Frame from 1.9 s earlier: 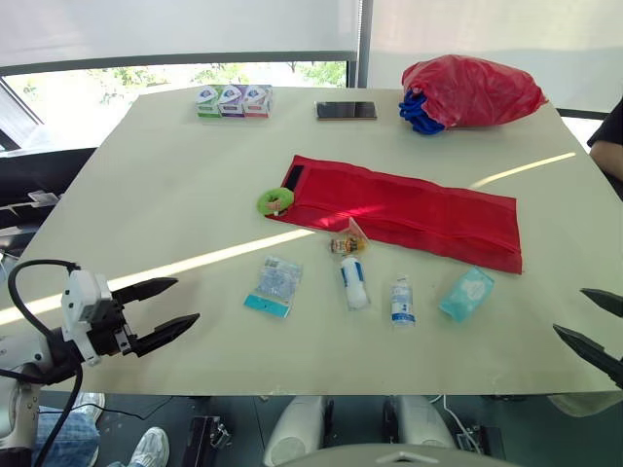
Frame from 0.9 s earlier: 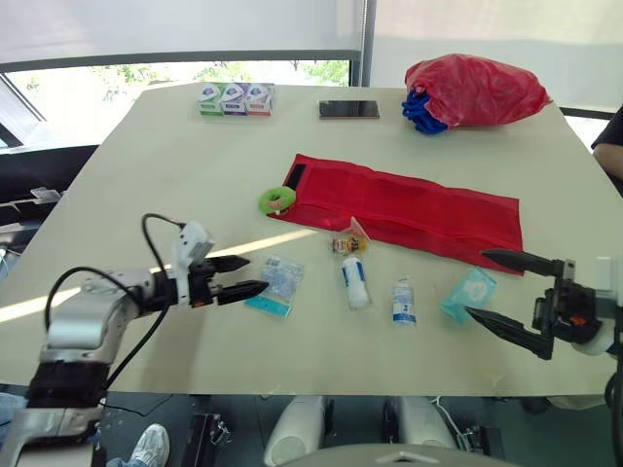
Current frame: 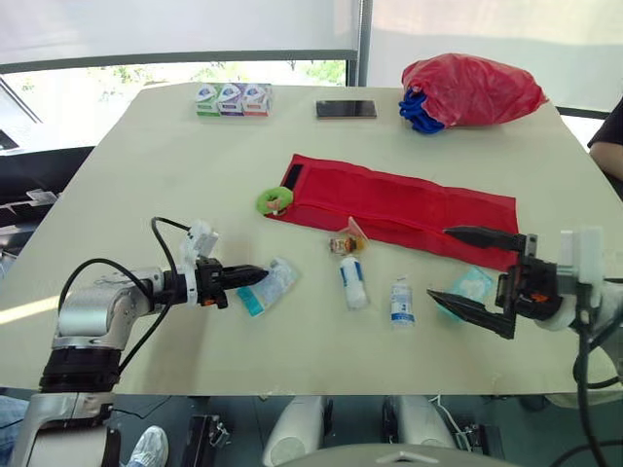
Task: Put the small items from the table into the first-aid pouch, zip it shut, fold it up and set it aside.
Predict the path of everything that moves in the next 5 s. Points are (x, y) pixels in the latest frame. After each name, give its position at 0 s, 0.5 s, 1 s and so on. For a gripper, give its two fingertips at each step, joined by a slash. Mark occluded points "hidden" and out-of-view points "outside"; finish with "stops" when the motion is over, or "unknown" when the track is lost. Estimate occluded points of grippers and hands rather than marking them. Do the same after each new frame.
red first-aid pouch: (397, 210) (394, 210) (392, 209) (390, 209) (391, 209) (392, 208) (390, 208) (391, 210) (402, 216) (409, 217) (409, 216)
green tape roll: (274, 200) (272, 200) (269, 200) (268, 200) (268, 200) (269, 200) hidden hidden (272, 235) (279, 244) (281, 250)
clear packet with blue header: (268, 286) (303, 241) (338, 197) (351, 181) (362, 192) (382, 207) (389, 212) (383, 214) (346, 228) (320, 240) (320, 242)
large white bandage roll: (353, 283) (351, 283) (349, 282) (349, 282) (349, 282) (349, 283) (348, 283) (348, 282) (348, 293) (347, 302) (347, 303)
small amber bottle in clear bag: (348, 240) (345, 240) (343, 240) (342, 240) (342, 240) (343, 240) (342, 240) (340, 241) (342, 251) (346, 257) (346, 257)
left gripper: (267, 270)/(269, 273) (299, 226)/(300, 230) (331, 182)/(332, 187) (342, 168)/(343, 173) (320, 178)/(326, 186) (286, 190)/(300, 204) (281, 190)/(294, 207) (296, 197)/(303, 208) (309, 212)/(311, 218) (317, 218)/(317, 223) (319, 223)/(319, 227)
right gripper: (443, 231)/(426, 290) (405, 207)/(394, 243) (367, 184)/(361, 197) (350, 177)/(347, 180) (360, 187)/(357, 190) (380, 203)/(377, 205) (388, 208)/(384, 210) (382, 210)/(378, 212) (345, 223)/(342, 225) (319, 235)/(316, 238) (321, 235)/(318, 238)

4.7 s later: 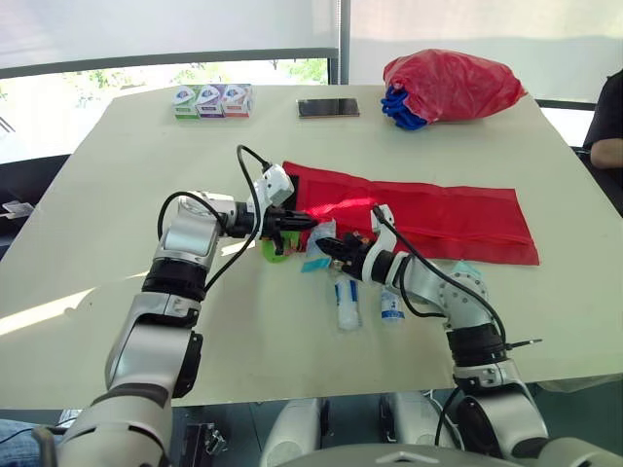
red first-aid pouch: (409, 216) (409, 216) (401, 213) (397, 212) (393, 208) stops
green tape roll: (279, 245) (282, 253) (289, 261) (295, 261) (296, 264) (294, 261) (293, 263) (295, 263) (298, 265) stops
clear packet with blue header: (319, 244) (321, 240) (325, 236) (326, 235) (326, 229) (323, 233) (323, 237) (323, 236) (323, 233) (323, 230) (320, 225)
left gripper: (317, 220)/(318, 224) (319, 226)/(319, 230) (322, 230)/(322, 233) (322, 227)/(322, 231) (321, 231)/(322, 235) (314, 225)/(315, 229) (313, 229)/(313, 233) (315, 229)/(315, 233) (317, 232)/(317, 235) stops
right gripper: (318, 239)/(315, 242) (322, 233)/(319, 235) (325, 225)/(322, 228) (324, 226)/(320, 230) (327, 221)/(324, 225) (323, 223)/(319, 227) (330, 234)/(326, 237) (331, 231)/(327, 234) (328, 230)/(324, 233) (325, 228)/(321, 232) (323, 226)/(319, 231)

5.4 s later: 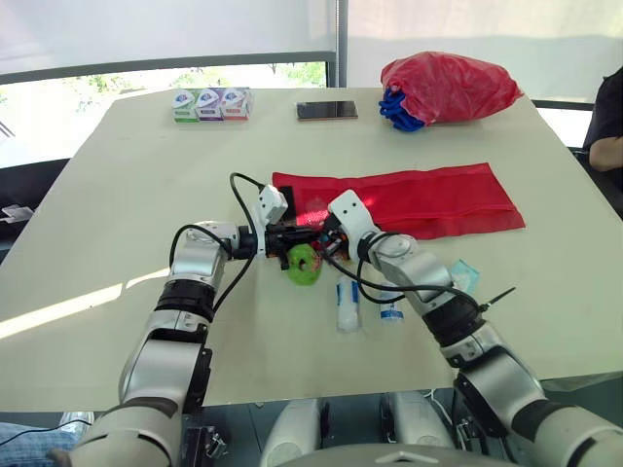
red first-aid pouch: (394, 205) (397, 204) (394, 207) (384, 212) (363, 213) (364, 213) (367, 213) (369, 213) (361, 217) (351, 233) (352, 232)
green tape roll: (304, 265) (306, 265) (302, 266) (288, 264) (267, 254) (268, 256) (271, 255) (273, 254) (265, 258) (253, 274) (254, 272)
clear packet with blue header: (318, 220) (318, 213) (319, 215) (305, 214) (285, 206) hidden hidden (289, 205) (281, 208) (267, 220) (269, 218)
large white bandage roll: (348, 304) (348, 304) (348, 303) (349, 303) (352, 301) (351, 301) (353, 301) (354, 301) (352, 304) (352, 319) (352, 319)
small amber bottle in clear bag: (345, 254) (345, 253) (342, 256) (343, 256) (344, 254) (345, 255) (347, 254) (348, 254) (344, 256) (343, 271) (344, 271)
left gripper: (323, 230)/(323, 233) (327, 228)/(327, 232) (323, 232)/(323, 234) (302, 231)/(302, 234) (274, 211)/(284, 226) (348, 191)/(353, 227) (348, 197)/(357, 226) (349, 205)/(357, 224) (346, 224)/(348, 227) (335, 241)/(337, 245) (336, 238)/(339, 242)
right gripper: (322, 225)/(318, 231) (323, 218)/(319, 224) (353, 252)/(349, 256) (386, 224)/(382, 227) (470, 232)/(447, 261) (480, 223)/(448, 260) (486, 222)/(451, 258) (490, 221)/(453, 256) (483, 225)/(447, 261) (436, 252)/(408, 293) (368, 288)/(344, 330)

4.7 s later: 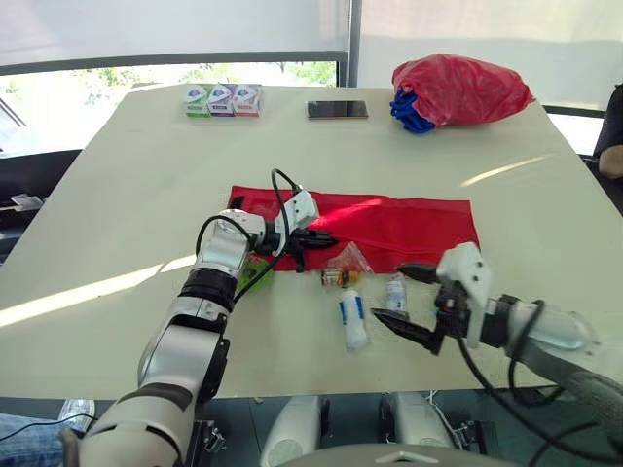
green tape roll: (254, 273) (254, 271) (254, 270) (258, 267) (262, 265) (266, 264) (265, 269) (264, 275) (261, 282) (262, 280) (264, 277)
large white bandage roll: (353, 319) (350, 319) (371, 312) (366, 293) (362, 274) (358, 255) (354, 237) (351, 223) stops
left gripper: (336, 238)/(339, 242) (336, 237)/(339, 241) (336, 236)/(339, 240) (340, 232)/(343, 236) (345, 227)/(347, 231) (349, 225)/(350, 229) (349, 228)/(350, 233) (347, 232)/(348, 237) (342, 235)/(343, 240) (343, 234)/(344, 238) (345, 231)/(346, 236)
right gripper: (395, 268)/(370, 309) (350, 302)/(327, 343) (378, 314)/(356, 336) (377, 298)/(356, 315) (376, 281)/(356, 294) (373, 263)/(355, 273) (365, 242)/(350, 251) (358, 226)/(345, 234) (358, 226)/(343, 237) (400, 237)/(379, 256) (453, 251)/(426, 278)

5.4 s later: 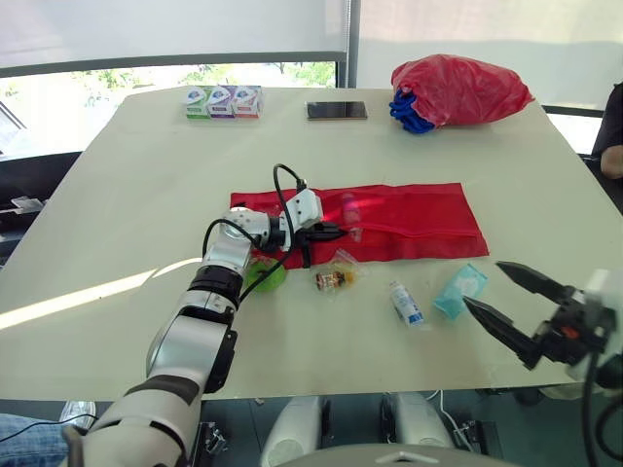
red first-aid pouch: (356, 225) (357, 226) (359, 227) (360, 227) (362, 227) (364, 227) (367, 228) stops
green tape roll: (266, 274) (265, 274) (265, 273) (267, 273) (268, 273) (270, 273) (274, 275) (277, 276) (279, 275) (279, 272) (277, 270)
clear packet with blue header: (270, 223) (270, 222) (271, 222) (272, 221) (274, 221) (276, 221) (280, 222) (282, 223) (283, 223) stops
small bandage roll with blue label: (407, 306) (408, 306) (409, 306) (407, 302) (406, 298) (398, 275) (392, 250) (379, 228) (370, 216) (369, 214) (367, 212)
left gripper: (347, 230)/(349, 233) (346, 231)/(348, 235) (346, 232)/(348, 235) (347, 232)/(349, 235) (349, 232)/(351, 235) (352, 232)/(354, 234) (356, 233)/(358, 236) stops
right gripper: (495, 263)/(462, 297) (509, 278)/(481, 329) (512, 292)/(490, 352) (473, 299)/(458, 336) (434, 306)/(426, 320) (412, 286)/(407, 291) (403, 255)/(397, 261) (380, 231)/(374, 238) (373, 229)/(362, 240) (382, 241)/(363, 259) (448, 251)/(429, 289)

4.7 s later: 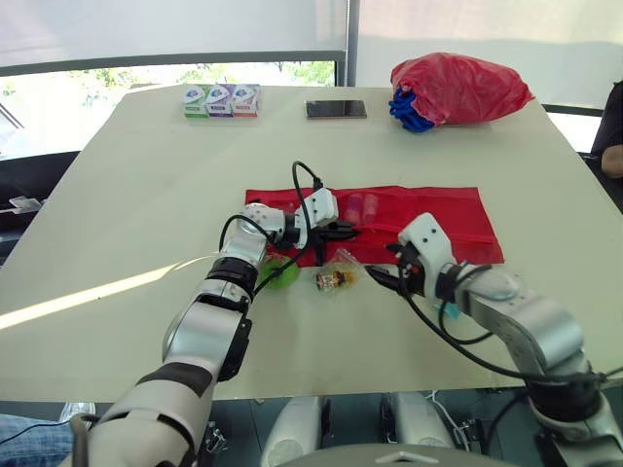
green tape roll: (279, 271) (275, 269) (276, 268) (277, 267) (275, 267) (275, 267) (276, 268) (284, 279) (286, 287) stops
clear packet with blue header: (285, 220) (283, 218) (284, 218) (286, 217) (284, 217) (284, 217) (286, 217) (290, 226) (289, 230) stops
small amber bottle in clear bag: (338, 275) (338, 274) (337, 274) (339, 274) (339, 275) (347, 280) (393, 258) (401, 245) (393, 231) (388, 222) (388, 219)
left gripper: (359, 230)/(361, 233) (354, 229)/(356, 233) (355, 229)/(357, 233) (357, 230)/(359, 233) (354, 230)/(356, 233) (355, 230)/(357, 233) (358, 232)/(360, 234) (367, 238)/(369, 242) stops
right gripper: (386, 246)/(364, 267) (490, 254)/(472, 305) (495, 248)/(482, 302) (378, 250)/(369, 297) (347, 259)/(342, 297) (356, 276)/(352, 289) (403, 262)/(393, 271) (396, 240)/(391, 246) (394, 230)/(382, 241) (395, 227)/(378, 246) (400, 234)/(382, 265)

